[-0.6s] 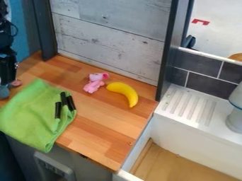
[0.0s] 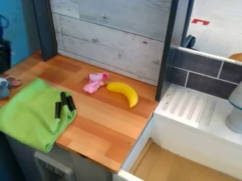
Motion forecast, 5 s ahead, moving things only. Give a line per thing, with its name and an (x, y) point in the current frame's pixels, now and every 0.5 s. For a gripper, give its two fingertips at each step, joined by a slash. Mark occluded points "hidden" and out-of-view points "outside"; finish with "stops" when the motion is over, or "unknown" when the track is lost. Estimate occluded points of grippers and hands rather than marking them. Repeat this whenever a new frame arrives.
gray plush mouse: (5, 87) (5, 87) (5, 87) (6, 70) (14, 56) (30, 61) (46, 62) (60, 63) (64, 67) (65, 68) (65, 68)
black robot gripper: (0, 77)/(0, 77) (0, 83)/(5, 83) (0, 88)/(10, 89) (0, 76)/(10, 78) (3, 65)/(16, 68) (17, 67)/(34, 72) (35, 68)/(52, 71) (51, 68)/(67, 71) (55, 71)/(73, 73) (41, 67)/(62, 68) (17, 59)/(40, 59)

